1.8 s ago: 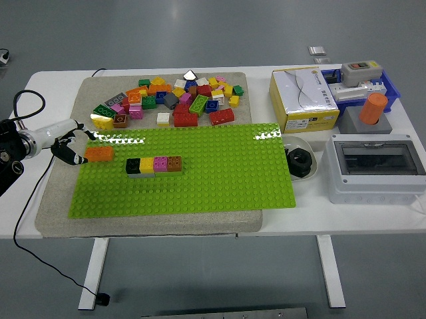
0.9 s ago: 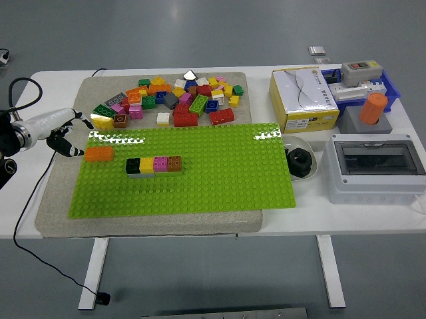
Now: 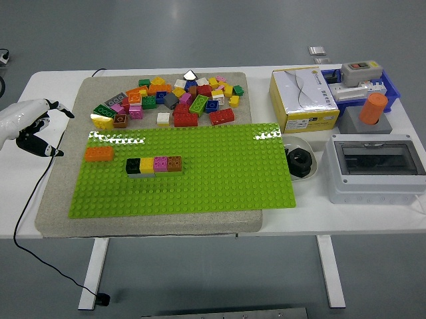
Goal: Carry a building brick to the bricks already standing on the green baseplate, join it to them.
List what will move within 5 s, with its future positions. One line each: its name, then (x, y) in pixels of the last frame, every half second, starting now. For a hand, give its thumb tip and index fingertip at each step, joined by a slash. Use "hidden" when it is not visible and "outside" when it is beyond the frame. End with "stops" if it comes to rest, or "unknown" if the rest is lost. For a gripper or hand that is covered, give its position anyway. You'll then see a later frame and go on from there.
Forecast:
long orange brick: (99, 154) (99, 154) (99, 154) (99, 154) (99, 154) (99, 154) (99, 154) (101, 155) (97, 152) (90, 152) (97, 148)
white and black robot hand: (63, 154)/(74, 117) (66, 156)/(76, 120) (81, 161)/(93, 128) (89, 165)/(99, 135) (93, 164)/(100, 136) (97, 165)/(102, 138) (100, 160)/(104, 146) (102, 161)/(106, 147) (97, 159)/(102, 144) (90, 159)/(95, 144) (97, 155)/(102, 140)
human hand on the left: outside outside outside outside outside (59, 64)/(51, 70) (87, 47)/(81, 55) (109, 47)/(103, 54) (108, 48)/(102, 55) (109, 48)/(104, 55) (111, 48)/(106, 56)
human hand on the right: outside outside outside outside outside (147, 15)/(152, 19) (213, 41)/(216, 45) (232, 56)/(236, 60) (225, 51)/(228, 55) (219, 51)/(222, 55) (220, 53)/(223, 56)

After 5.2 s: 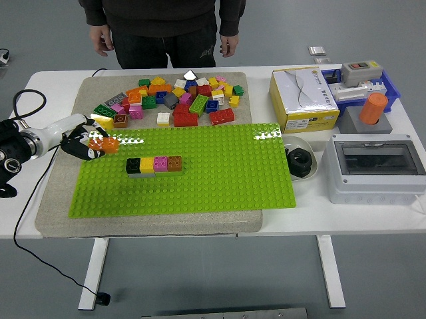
long orange brick: (104, 146) (138, 151) (151, 153) (154, 151) (166, 154) (167, 155) (170, 158) (130, 152) (102, 156) (100, 163) (111, 171)
white and black robot hand: (104, 153)/(109, 138) (136, 158)/(143, 143) (150, 160)/(155, 145) (153, 159)/(159, 143) (164, 161)/(172, 146) (165, 163)/(173, 147) (168, 164)/(176, 149) (129, 159)/(135, 144) (102, 163)/(106, 147) (100, 169)/(104, 154) (113, 178)/(116, 162)
human hand on the left: (112, 49)/(106, 56) (111, 50)/(106, 59) (112, 52)/(106, 59) (118, 31)/(116, 41) (123, 80)/(112, 90) (116, 86)/(108, 106) (104, 59)/(99, 68) (108, 47)/(106, 51) (124, 48)/(118, 64) (140, 49)/(136, 73) (117, 46)/(117, 58)

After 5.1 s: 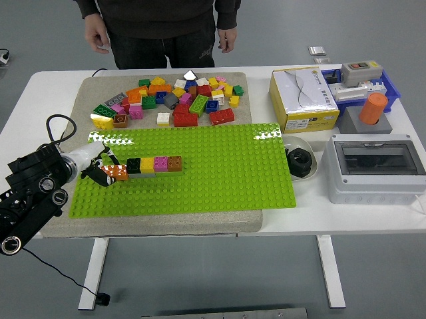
white and black robot hand: (115, 180)/(118, 164) (116, 177)/(118, 162) (119, 176)/(122, 161) (121, 177)/(124, 161) (122, 178)/(124, 163) (122, 180)/(126, 164) (123, 178)/(127, 164) (123, 174)/(128, 161) (121, 178)/(127, 163) (116, 173)/(122, 151) (104, 180)/(113, 156)
human hand on the left: (108, 45)/(108, 53) (108, 46)/(108, 51) (108, 47)/(109, 53) (106, 44)/(106, 50) (100, 29)/(102, 34) (104, 30)/(106, 36) (105, 30)/(106, 36) (104, 29)/(106, 36) (104, 29)/(106, 35) (106, 25)/(107, 31) (113, 12)/(113, 17)
human hand on the right: (220, 48)/(223, 53) (219, 53)/(222, 57) (221, 55)/(224, 59) (202, 61)/(208, 70) (193, 121)/(204, 142) (193, 121)/(204, 143) (193, 122)/(205, 144) (194, 122)/(206, 144) (194, 122)/(206, 144) (287, 127)/(293, 127) (313, 143)/(318, 140)

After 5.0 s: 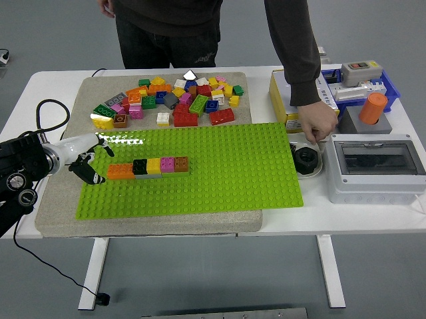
small orange and white brick: (135, 100) (135, 100) (135, 100) (135, 100) (133, 96) (127, 88) (111, 148) (107, 155) stops
white and black robot hand: (104, 180)/(113, 156) (109, 192)/(117, 169) (114, 191)/(122, 170) (115, 190)/(123, 172) (111, 182)/(120, 164) (103, 163)/(111, 145) (62, 155)/(69, 136) (33, 151)/(37, 130) (39, 148)/(41, 127) (46, 144)/(49, 124) (57, 141)/(63, 123)
human hand on the left: (113, 12)/(113, 17) (113, 17)/(114, 23) (91, 32)/(92, 38) (78, 53)/(81, 57) (104, 83)/(114, 85) (119, 88)/(136, 92) (109, 155)/(111, 146) outside outside outside outside
human hand on the right: (313, 143)/(318, 140) (322, 128)/(328, 128) (223, 51)/(230, 51) (189, 47)/(194, 49) outside outside outside outside outside outside outside

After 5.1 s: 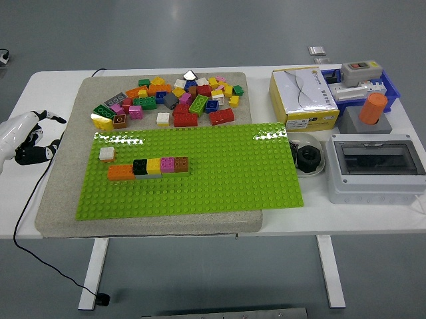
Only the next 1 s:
white and black robot hand: (59, 141)/(66, 122) (66, 157)/(76, 125) (78, 158)/(89, 120)

